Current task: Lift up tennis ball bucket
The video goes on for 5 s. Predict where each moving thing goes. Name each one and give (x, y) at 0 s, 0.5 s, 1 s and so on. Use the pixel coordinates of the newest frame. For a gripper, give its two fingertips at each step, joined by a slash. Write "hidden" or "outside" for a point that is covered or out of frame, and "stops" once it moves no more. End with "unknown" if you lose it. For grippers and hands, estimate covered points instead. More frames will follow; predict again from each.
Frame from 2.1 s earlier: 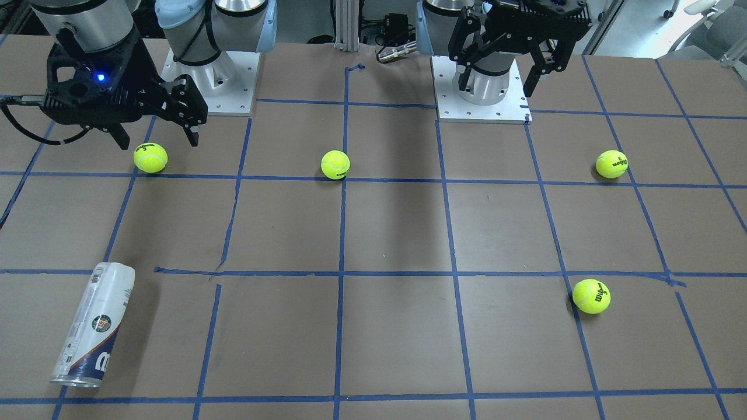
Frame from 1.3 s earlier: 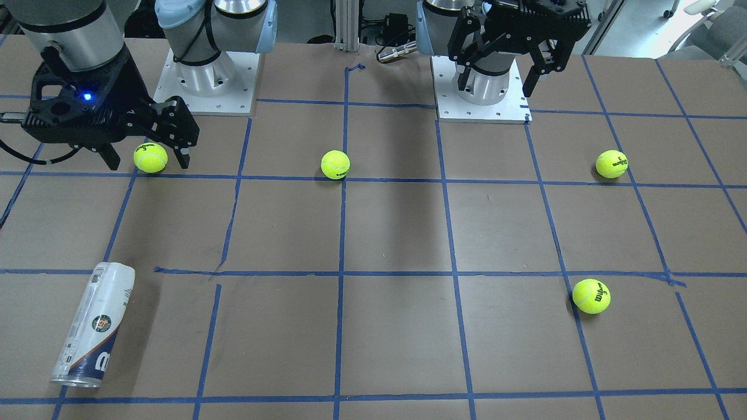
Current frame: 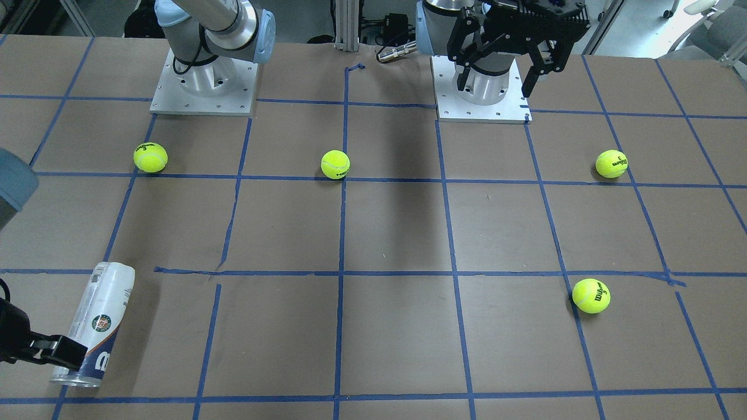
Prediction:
white and blue tennis ball can: (95, 324) (95, 324) (95, 324) (95, 324) (95, 324) (94, 324) (91, 323) (89, 322) (104, 321) (137, 318) (169, 316)
robot's right gripper: (78, 363)/(20, 355) (87, 374)/(35, 366) (96, 372)/(46, 365) (102, 371)/(52, 365) (105, 367)/(56, 361) (109, 365)/(60, 359) (110, 364)/(63, 358) (104, 362)/(61, 357) (92, 359)/(57, 356) (95, 359)/(66, 362) (172, 348)/(143, 359)

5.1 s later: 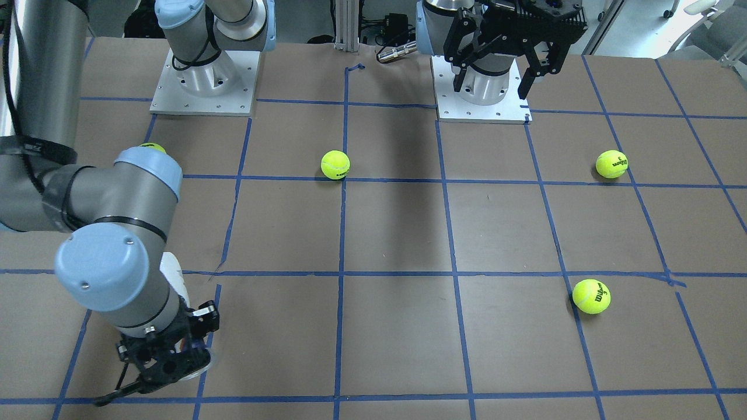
white and blue tennis ball can: (179, 315) (232, 303) (285, 292) (324, 282) (350, 275) (376, 268) (395, 263) (407, 263) (413, 262) stops
robot's left gripper: (517, 97)/(458, 90) (517, 97)/(458, 90) (517, 99)/(458, 93) (517, 98)/(458, 92) (517, 98)/(458, 92) (517, 99)/(458, 92) (517, 98)/(458, 92) (517, 99)/(458, 92) (515, 103)/(456, 96) (507, 112)/(450, 102) (496, 164)/(445, 149)
robot's right gripper: (200, 340)/(173, 353) (284, 315)/(264, 333) (331, 296)/(318, 317) (369, 276)/(364, 297) (390, 269)/(390, 290) (402, 264)/(402, 284) (439, 243)/(437, 275) (421, 254)/(416, 295) (376, 287)/(361, 332) (274, 294)/(238, 339) (237, 284)/(182, 322)

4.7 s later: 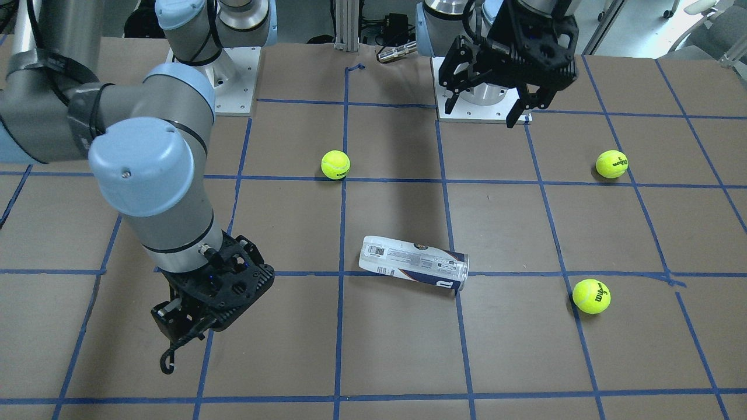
white and blue tennis ball can: (413, 262) (413, 262) (413, 262) (413, 262) (413, 262) (402, 258) (395, 254) (403, 252) (410, 250) (401, 261) (388, 274)
robot's left gripper: (504, 126)/(449, 114) (494, 199)/(447, 183) (497, 249)/(459, 235) (491, 266)/(458, 255) (471, 267)/(442, 257) (456, 258)/(434, 251) (434, 245)/(432, 244) (436, 239)/(434, 239) (434, 214)/(432, 214) (406, 231)/(403, 231) (379, 237)/(376, 236)
robot's right gripper: (250, 290)/(204, 332) (231, 284)/(172, 318) (224, 278)/(159, 304) (229, 253)/(166, 271) (233, 234)/(173, 241) (230, 217)/(169, 220) (224, 194)/(161, 194) (220, 190)/(156, 190) (220, 184)/(158, 184) (219, 180)/(157, 180) (218, 174)/(154, 175)

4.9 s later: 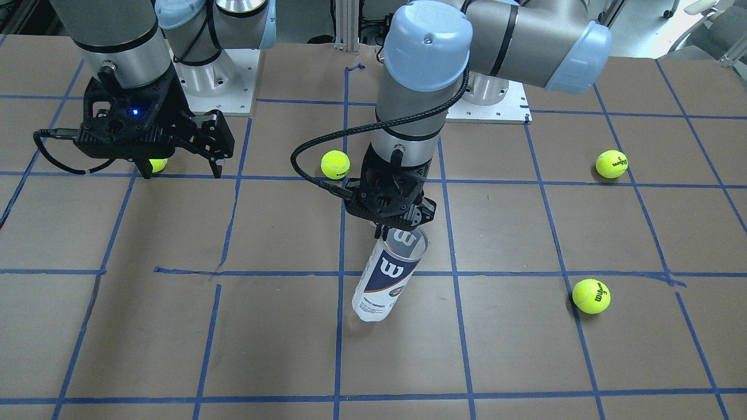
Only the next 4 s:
robot's left gripper: (382, 235)/(379, 234) (376, 237)/(373, 236) (371, 235)/(368, 234) (372, 238)/(366, 236) (386, 238)/(342, 222) (422, 223)/(363, 207) (484, 257)/(426, 250) (523, 166)/(465, 167) (538, 128)/(478, 129)
robot's right gripper: (218, 175)/(154, 175) (218, 174)/(154, 174) (211, 170)/(146, 169) (196, 169)/(131, 167) stops

